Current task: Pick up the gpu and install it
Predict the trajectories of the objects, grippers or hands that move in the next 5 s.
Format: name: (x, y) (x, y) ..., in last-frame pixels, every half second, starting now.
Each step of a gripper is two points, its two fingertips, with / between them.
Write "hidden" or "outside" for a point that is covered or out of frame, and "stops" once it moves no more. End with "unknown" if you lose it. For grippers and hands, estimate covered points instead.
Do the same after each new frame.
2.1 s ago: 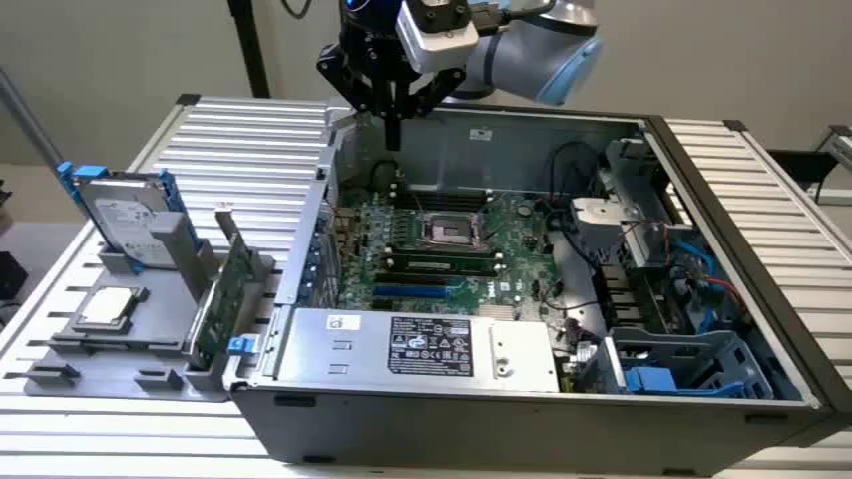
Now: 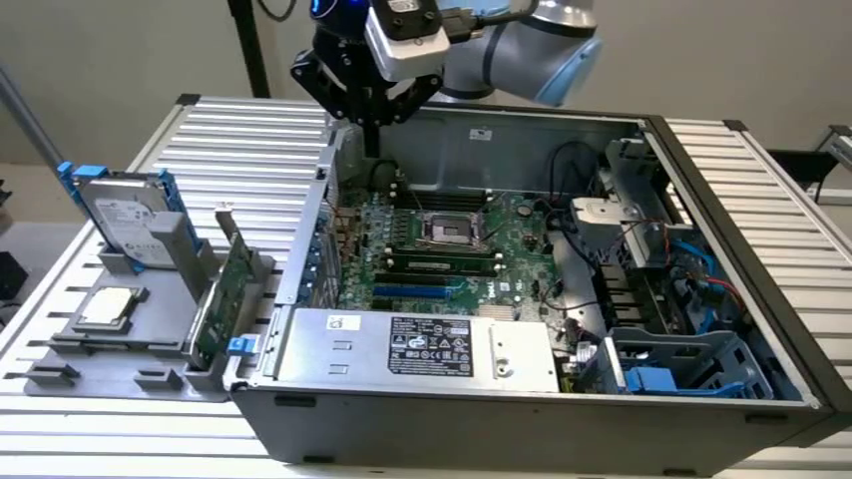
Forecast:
gripper: (371, 154)/(370, 154) (347, 158)/(347, 158) (323, 161)/(322, 161) (299, 163)/(298, 163) (275, 167)/(274, 167) (251, 171)/(250, 171) (228, 175)/(227, 175) (206, 180)/(205, 180) (194, 194)/(193, 194) (183, 209)/(182, 209) (180, 211)/(179, 211)

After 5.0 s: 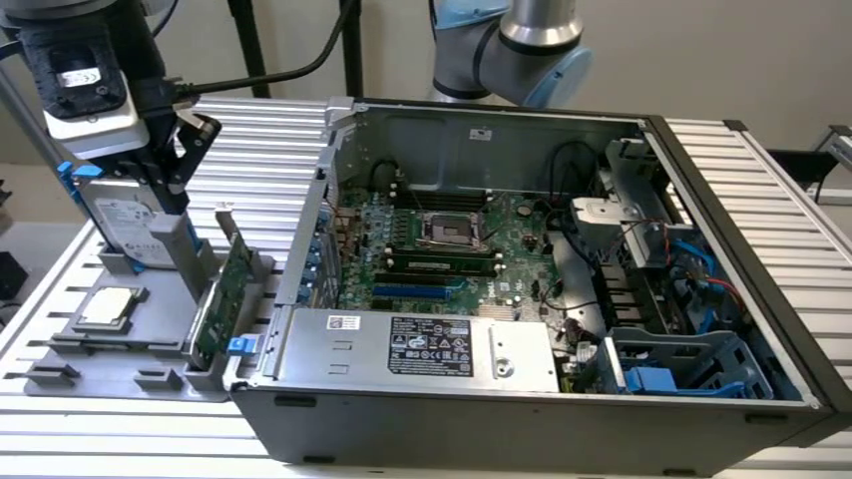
gripper: (180, 211)/(179, 211) (180, 211)/(179, 211) (180, 211)/(179, 211) (187, 212)/(172, 211) (200, 213)/(159, 211) (201, 221)/(160, 219) (204, 229)/(163, 227) (206, 238)/(165, 236) (207, 246)/(168, 244) (210, 253)/(170, 251) (211, 260)/(173, 258)

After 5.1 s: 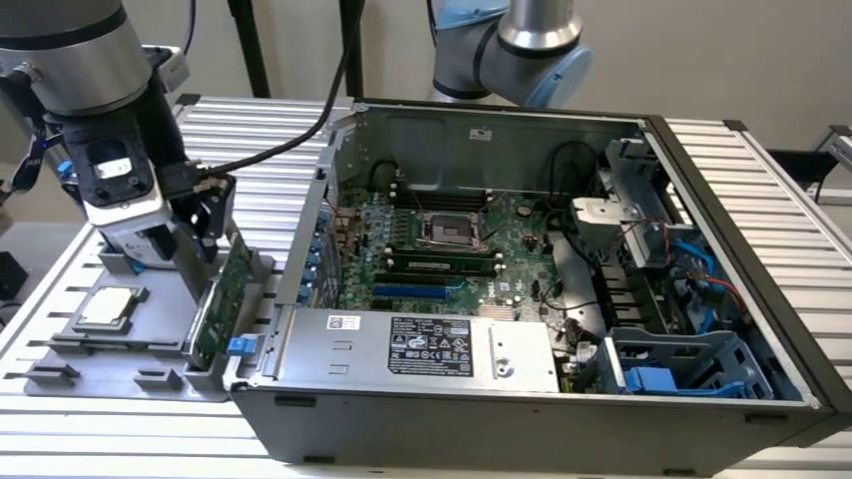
gripper: (212, 261)/(173, 259) (214, 267)/(176, 265) (217, 273)/(179, 271) (219, 279)/(182, 277) (222, 285)/(186, 283) (225, 290)/(189, 288) (227, 295)/(192, 293) (230, 298)/(195, 297) stops

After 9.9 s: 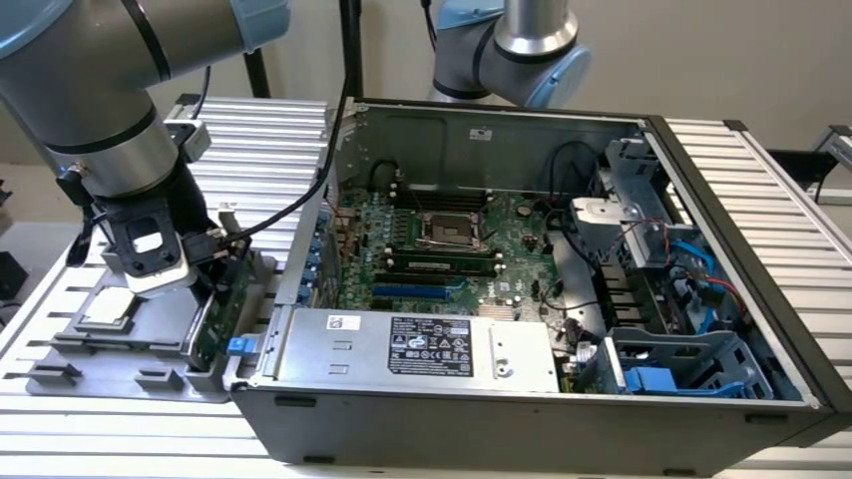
green graphics card: (221, 299) (219, 298) (216, 293) (210, 282) (203, 270) (196, 257) (190, 242) (186, 227) (194, 213) (205, 199) (216, 185)
gripper: (225, 303)/(210, 302) (225, 302)/(210, 301) (222, 295)/(207, 294) (216, 283)/(201, 282) (210, 269)/(194, 268) (203, 254)/(186, 253) (195, 238)/(178, 237) (193, 220)/(174, 220) (200, 201)/(180, 201) (209, 182)/(189, 182) (223, 163)/(202, 163)

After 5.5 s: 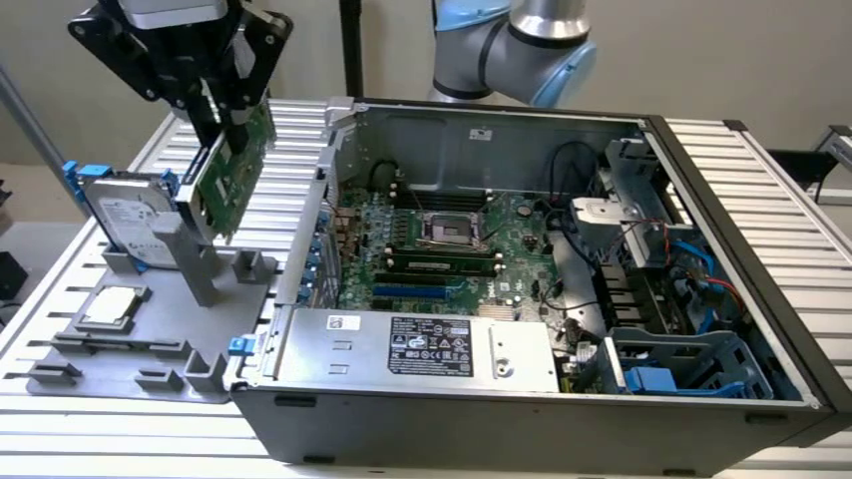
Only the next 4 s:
green graphics card: (228, 172) (248, 167) (268, 161) (291, 158) (321, 157) (346, 158) (383, 161) (412, 164) (438, 166)
gripper: (241, 148)/(219, 147) (262, 136)/(240, 135) (287, 129)/(264, 127) (314, 128)/(292, 127) (342, 129)/(320, 127) (372, 130)/(349, 128) (401, 131)/(379, 129) (430, 133)/(408, 131) (451, 135)/(429, 133)

